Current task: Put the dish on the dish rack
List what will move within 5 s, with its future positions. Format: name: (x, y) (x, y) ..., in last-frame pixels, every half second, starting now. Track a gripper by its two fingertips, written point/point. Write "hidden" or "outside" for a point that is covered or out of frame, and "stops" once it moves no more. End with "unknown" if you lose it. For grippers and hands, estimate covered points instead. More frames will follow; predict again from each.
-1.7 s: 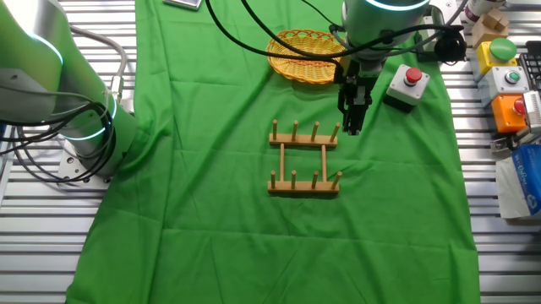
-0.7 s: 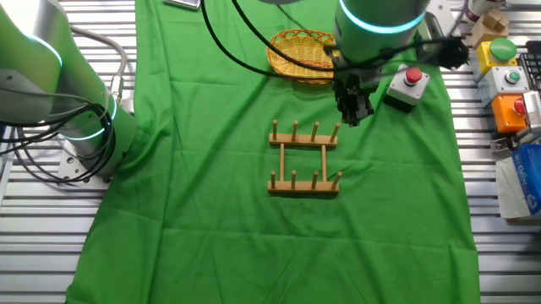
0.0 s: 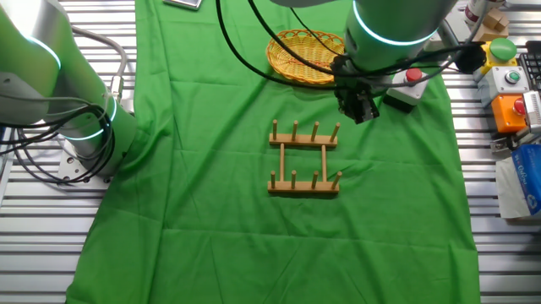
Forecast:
gripper: (344, 110)/(344, 110) (346, 108)/(346, 108) (352, 76)/(352, 76) (347, 55)/(347, 55) (345, 55)/(345, 55) (344, 55)/(344, 55) (340, 40)/(340, 40) (332, 23)/(332, 23) (325, 20)/(325, 20) stops

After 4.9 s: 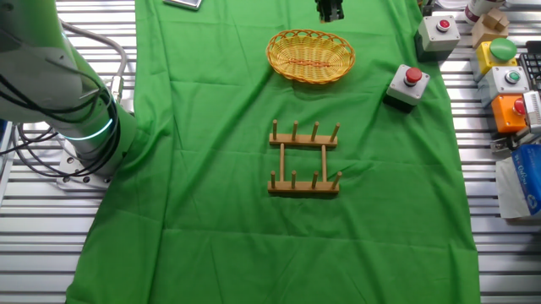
gripper: (324, 21)/(324, 21) (324, 20)/(324, 20) (324, 20)/(324, 20) (328, 13)/(328, 13) (321, 17)/(321, 17) (313, 27)/(313, 27) (308, 33)/(308, 33) (315, 30)/(315, 30) (315, 27)/(316, 30) (315, 22)/(318, 33) (315, 19)/(320, 37)

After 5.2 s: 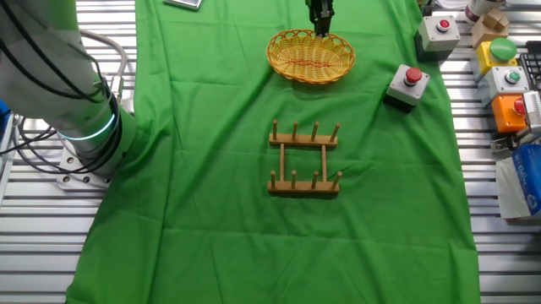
orange wicker dish: (310, 57) (310, 57) (310, 57) (310, 58) (315, 61) (319, 61) (318, 52) (317, 43) (322, 42) stops
gripper: (314, 20)/(319, 38) (313, 26)/(317, 41) (312, 31)/(315, 42) (311, 33)/(313, 44) (311, 39)/(311, 40) (312, 34)/(312, 35) (310, 21)/(311, 22) (308, 9)/(308, 10) (317, 8)/(317, 9) stops

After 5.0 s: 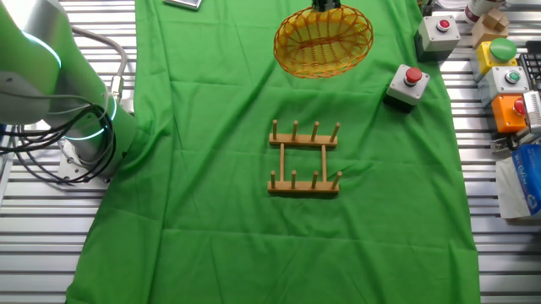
orange wicker dish: (323, 41) (320, 42) (305, 55) (291, 68) (289, 86) (290, 95) (289, 98) stops
gripper: (317, 8)/(317, 9) (315, 8)/(315, 9) (299, 19)/(300, 20) (283, 32)/(283, 33) (279, 51)/(280, 52) (280, 61)/(280, 62) stops

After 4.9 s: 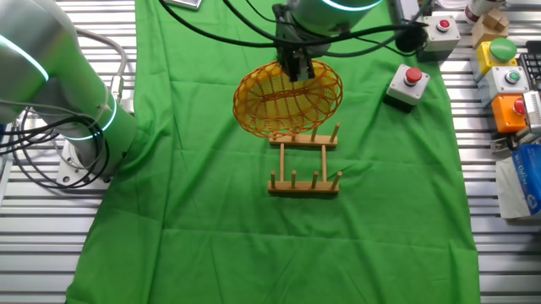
orange wicker dish: (287, 99) (287, 100) (286, 101) (283, 102) (278, 103) (272, 104) (272, 108) (272, 113) (274, 116) (276, 118) (279, 119)
gripper: (283, 62)/(283, 63) (282, 62)/(282, 63) (279, 63)/(279, 64) (277, 67)/(277, 67) (274, 68)/(275, 69) (271, 73)/(271, 73) (266, 84)/(267, 85) (270, 90)/(270, 91) (272, 92)/(272, 93) (273, 95)/(274, 96) (278, 98)/(278, 99)

